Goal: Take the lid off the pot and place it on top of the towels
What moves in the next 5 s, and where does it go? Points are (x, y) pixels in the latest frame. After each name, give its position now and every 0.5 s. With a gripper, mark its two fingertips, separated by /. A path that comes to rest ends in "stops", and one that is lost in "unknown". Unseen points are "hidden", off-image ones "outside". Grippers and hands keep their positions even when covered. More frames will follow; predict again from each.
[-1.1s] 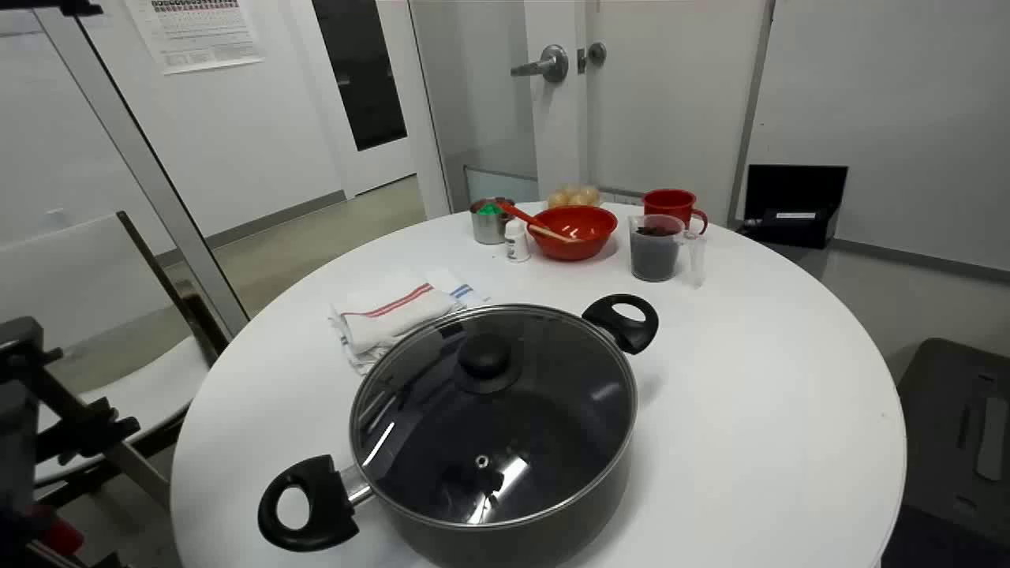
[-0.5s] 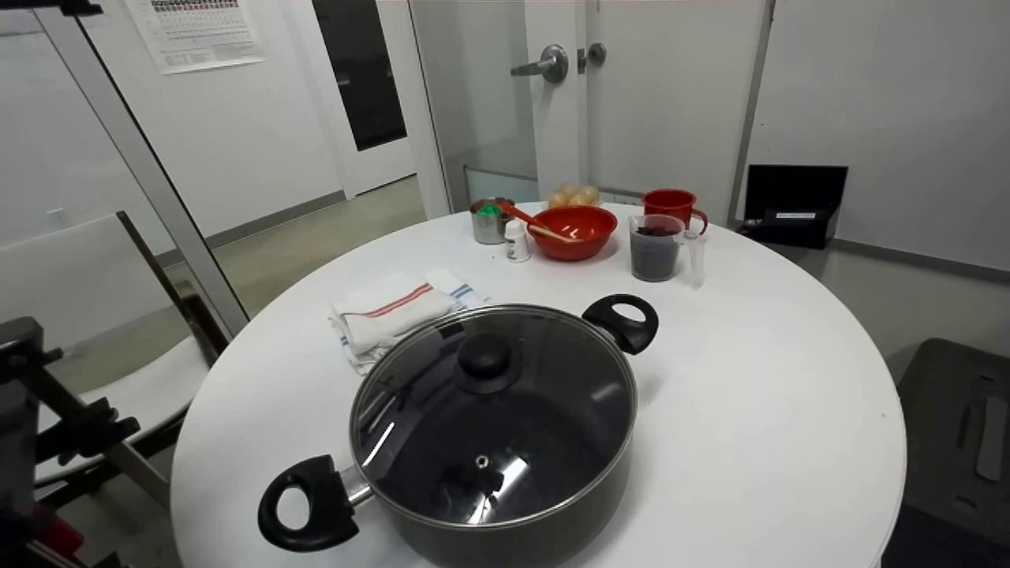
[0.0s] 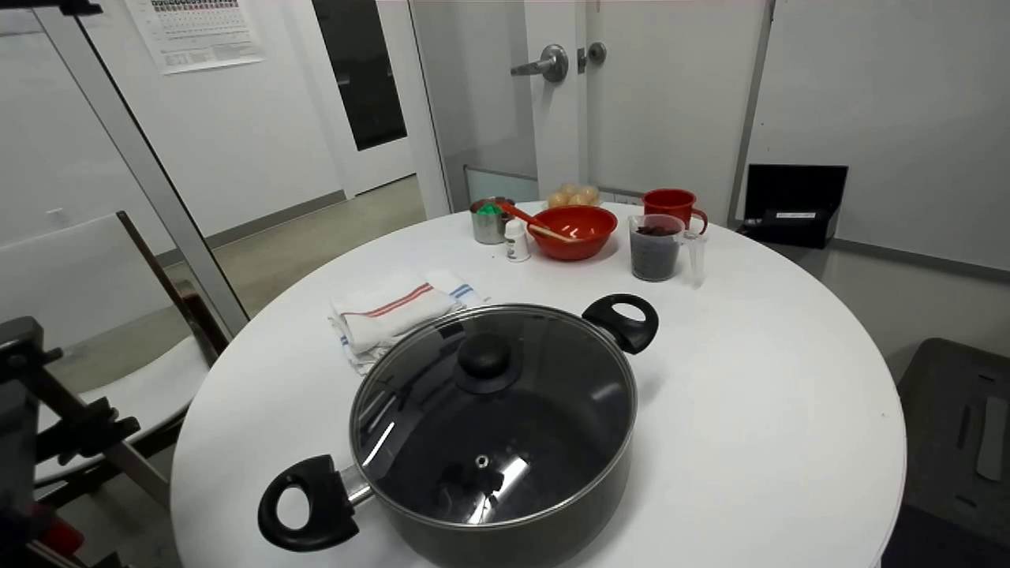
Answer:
glass lid with black knob: (494, 415) (494, 415) (494, 415) (494, 415) (494, 415) (494, 415) (495, 415) (498, 416) (502, 417) (507, 407) (514, 375)
gripper: outside outside outside (423, 125)/(355, 115) (501, 246)/(426, 210) (512, 316)/(444, 272) (492, 377)/(432, 325) (507, 403)/(451, 346) (509, 394)/(471, 355) (514, 382)/(485, 351) (518, 343)/(486, 318)

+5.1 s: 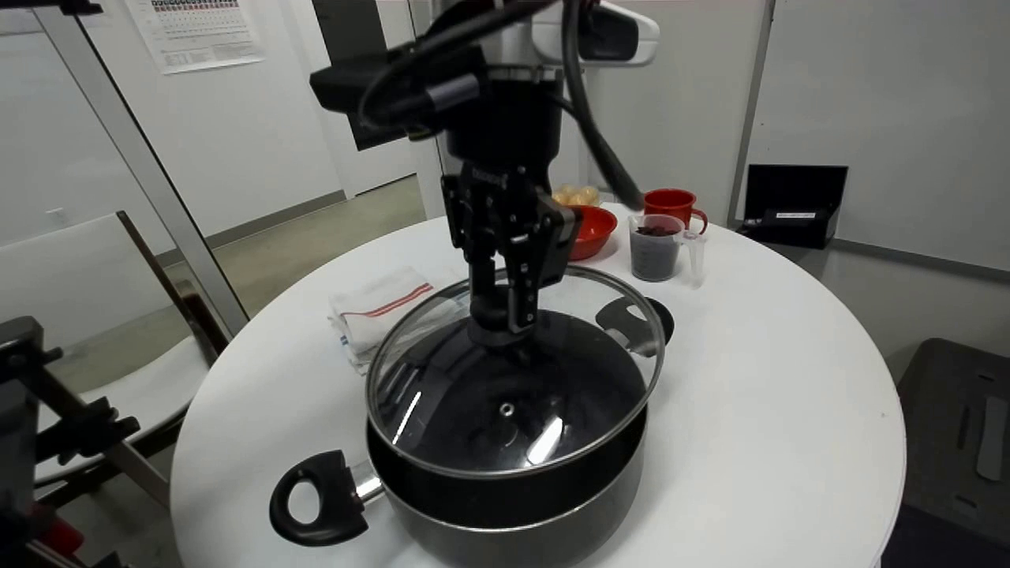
glass lid with black knob: (514, 371) (521, 266) (500, 202) (484, 220) (469, 238) (455, 254) (458, 263) (460, 280) (458, 292) stops
gripper: (520, 331)/(486, 308) (526, 230)/(485, 227) (508, 164)/(468, 173) (496, 164)/(459, 173) (488, 200)/(454, 207) (473, 228)/(441, 231) (482, 239)/(450, 239) (479, 259)/(448, 257) (481, 272)/(451, 270) (480, 274)/(450, 269) (481, 273)/(440, 264)

